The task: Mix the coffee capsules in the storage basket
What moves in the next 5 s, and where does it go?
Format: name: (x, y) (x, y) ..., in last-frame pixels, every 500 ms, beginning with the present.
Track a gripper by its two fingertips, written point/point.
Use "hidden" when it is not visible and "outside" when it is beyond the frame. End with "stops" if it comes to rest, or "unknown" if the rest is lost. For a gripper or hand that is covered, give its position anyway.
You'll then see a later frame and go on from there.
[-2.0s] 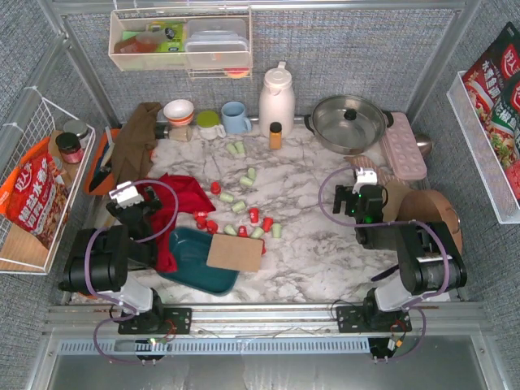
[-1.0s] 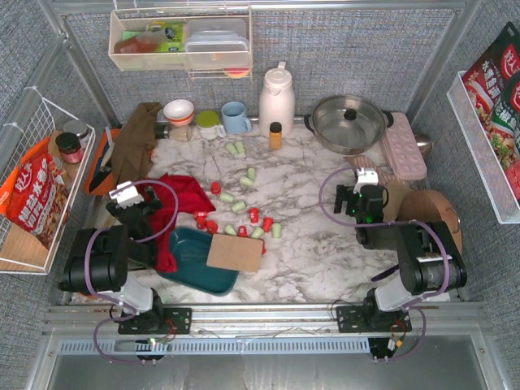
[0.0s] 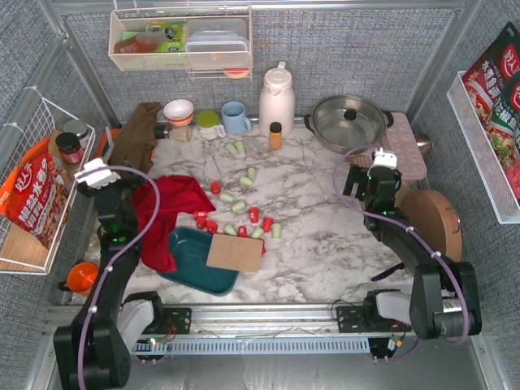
red cloth: (162, 213) (162, 213) (162, 213) (162, 213) (162, 213) (162, 213) (163, 211) (164, 207) (155, 170) (143, 140) (144, 156)
red coffee capsule: (201, 215) (201, 215) (201, 215) (201, 215) (201, 215) (201, 215) (201, 215) (201, 215) (191, 222) stops
robot's left gripper: (100, 176)/(127, 161) (96, 198)/(122, 177) (124, 251)/(145, 232) (141, 263)/(157, 248) (146, 251)/(163, 237) (153, 253)/(169, 242) (156, 252)/(169, 244) (161, 228)/(161, 228) (129, 120)/(129, 120) (86, 52)/(86, 52) (107, 112)/(117, 106)
robot's right gripper: (351, 180)/(378, 184) (356, 163)/(386, 171) (354, 184)/(384, 188) (348, 185)/(377, 189) (345, 184)/(374, 188) (342, 185)/(371, 189) (340, 186)/(369, 189) (340, 186)/(369, 189) (341, 186)/(369, 189) (340, 187)/(369, 190) (338, 187)/(365, 192)

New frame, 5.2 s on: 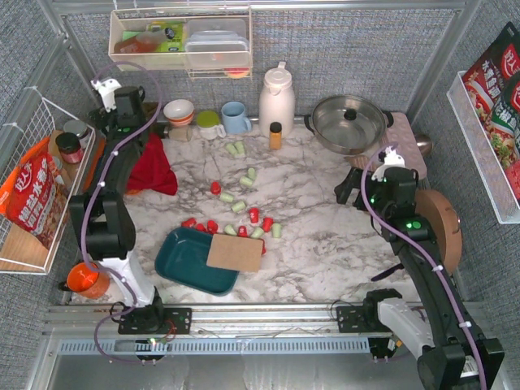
brown cardboard sheet: (235, 253) (235, 253) (235, 253) (235, 253) (235, 253) (235, 253) (235, 253) (235, 253) (234, 252) (240, 243) (289, 196)
robot's left gripper: (103, 131)/(127, 116) (104, 131)/(133, 115) (158, 188)/(186, 181) (167, 212)/(193, 207) stops
robot's right gripper: (336, 188)/(363, 192) (334, 188)/(361, 190) (319, 192)/(348, 187) (278, 220)/(303, 203) (250, 240)/(274, 226) (245, 247)/(269, 237) (241, 249)/(264, 242) (242, 246)/(261, 242) (247, 243)/(257, 241) (249, 235)/(249, 235) (305, 181)/(305, 181)

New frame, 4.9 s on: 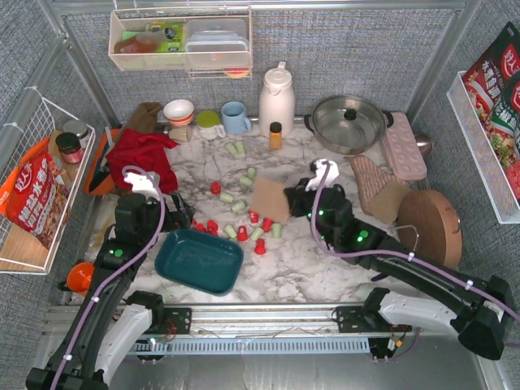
brown cardboard sheet: (271, 201) (353, 181) (367, 184) stops
teal storage basket: (199, 261) (199, 261) (199, 261) (199, 260) (198, 258) (198, 258) (198, 258) (201, 250) (205, 242) (223, 221) (242, 207)
robot's left gripper: (168, 211)/(194, 208) (164, 213)/(190, 208) (145, 227)/(170, 215) (160, 233)/(178, 224) (161, 209)/(184, 204) (162, 217)/(184, 230) (167, 231)/(181, 242) (177, 236)/(177, 236) (178, 215)/(178, 215) (196, 188)/(196, 188) (218, 178)/(218, 178)
robot's right gripper: (287, 188)/(287, 188) (363, 168)/(363, 168) (374, 157)/(397, 165) (370, 163)/(394, 172) (367, 160)/(390, 170) (366, 159)/(389, 169) (364, 159)/(388, 170) (363, 160)/(386, 170) (349, 160)/(375, 169) (312, 162)/(340, 158) (255, 193)/(273, 169)

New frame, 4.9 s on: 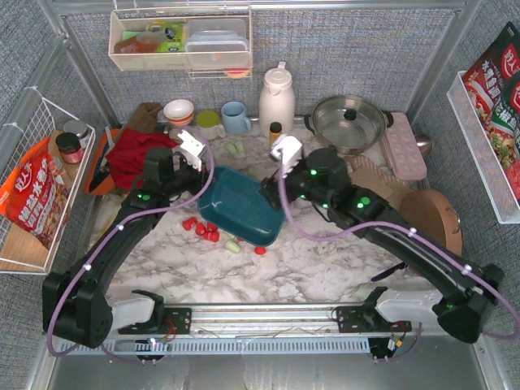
teal storage basket: (241, 206) (246, 213) (250, 213) (313, 186) stops
robot's left gripper: (216, 178)/(216, 178) (222, 183)/(222, 183) (211, 176)/(230, 188) (173, 163)/(201, 166) (163, 162)/(191, 160) (161, 163)/(189, 160) (164, 173)/(191, 168) (184, 221)/(202, 216) (194, 229)/(205, 225) (195, 227)/(206, 224) (194, 228)/(202, 226)
robot's right gripper: (260, 188)/(281, 165) (256, 193)/(264, 178) (266, 191)/(266, 190) (339, 184)/(339, 184) (333, 188)/(334, 188) (330, 182)/(348, 185) (329, 171)/(353, 169) (324, 182)/(348, 179) (324, 182)/(348, 178) (322, 182)/(346, 179) (320, 184)/(344, 180)

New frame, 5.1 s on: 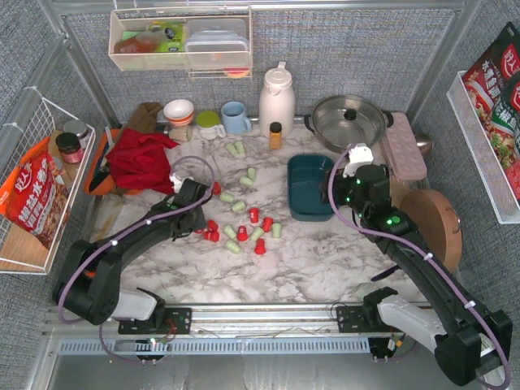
red coffee capsule: (199, 227) (225, 208) (254, 203) (268, 213) (269, 212) (270, 210) hidden (312, 202) (312, 203) hidden hidden
robot's left gripper: (194, 226)/(202, 224) (213, 195)/(220, 195) (252, 200)/(256, 205) (265, 210)/(269, 217) (266, 210)/(270, 217) (240, 192)/(260, 209) (207, 214)/(232, 215) (197, 238)/(218, 233) (199, 237)/(219, 233) (206, 234)/(217, 233) (220, 223)/(230, 228)
robot's right gripper: (320, 184)/(343, 180) (298, 195)/(317, 184) (270, 218)/(278, 193) (265, 224)/(268, 201) (268, 219)/(269, 208) (276, 209)/(280, 198) (303, 191)/(318, 183) (307, 193)/(329, 186) (305, 196)/(327, 188) (304, 195)/(325, 188) (299, 189)/(319, 183)

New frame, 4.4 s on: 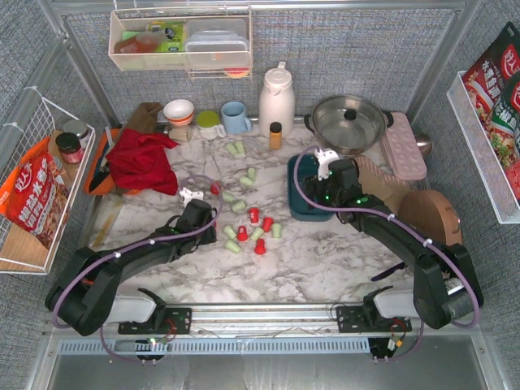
robot's left gripper: (204, 235)/(216, 233) (217, 224)/(228, 227) (240, 203)/(248, 215) (259, 201)/(265, 215) (261, 202)/(267, 216) (261, 201)/(267, 215) (255, 189)/(269, 218) (232, 174)/(258, 187) (195, 210)/(219, 216) (205, 217)/(217, 220) (207, 222)/(213, 223)
robot's right gripper: (304, 196)/(325, 188) (300, 191)/(321, 184) (281, 202)/(297, 196) (254, 200)/(267, 194) (255, 199)/(266, 194) (257, 208)/(268, 203) (260, 206)/(266, 203) (307, 194)/(315, 192) (305, 196)/(322, 192) (302, 198)/(319, 194) (301, 200)/(317, 196)

